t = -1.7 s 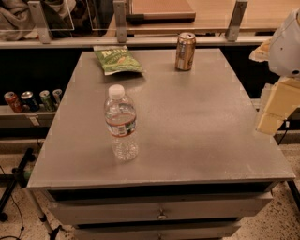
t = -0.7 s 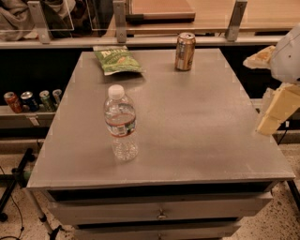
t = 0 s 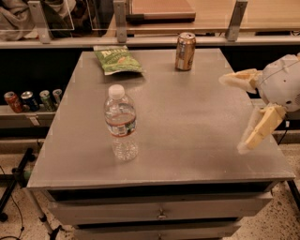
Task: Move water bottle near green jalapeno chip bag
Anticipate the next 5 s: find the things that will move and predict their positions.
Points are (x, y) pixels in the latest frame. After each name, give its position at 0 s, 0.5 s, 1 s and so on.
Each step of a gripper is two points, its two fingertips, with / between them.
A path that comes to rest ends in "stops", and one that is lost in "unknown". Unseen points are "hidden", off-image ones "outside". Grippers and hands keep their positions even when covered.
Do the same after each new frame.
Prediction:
robot gripper with yellow fingers: (220, 80)/(240, 151) (207, 83)/(228, 155) (195, 87)/(215, 159) (183, 92)/(201, 164) (171, 96)/(187, 168) (156, 99)/(170, 172) (142, 104)/(155, 179) (134, 108)/(145, 181) (129, 109)/(137, 182) (125, 110)/(131, 183) (120, 119)/(123, 173)

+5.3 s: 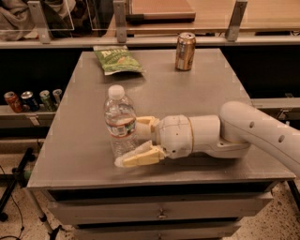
clear plastic water bottle: (121, 124) (121, 126) (124, 116) (128, 104) (127, 101) (126, 90) (127, 80) (126, 71) (124, 58) (122, 54) (122, 53)
robot gripper with yellow fingers: (116, 127)/(116, 164) (116, 132)/(116, 158) (120, 123)/(120, 145) (123, 112)/(123, 133) (122, 109)/(122, 128) (121, 100)/(121, 117) (121, 91)/(121, 105) (121, 83)/(121, 95) (119, 72)/(119, 82) (117, 67)/(116, 76) (117, 65)/(116, 74)

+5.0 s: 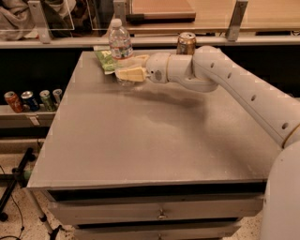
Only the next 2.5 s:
robot gripper with yellow fingers: (117, 65)/(116, 74) (118, 65)/(117, 74) (120, 65)/(118, 73) (122, 64)/(118, 74) (125, 59)/(117, 81) (127, 55)/(116, 88)

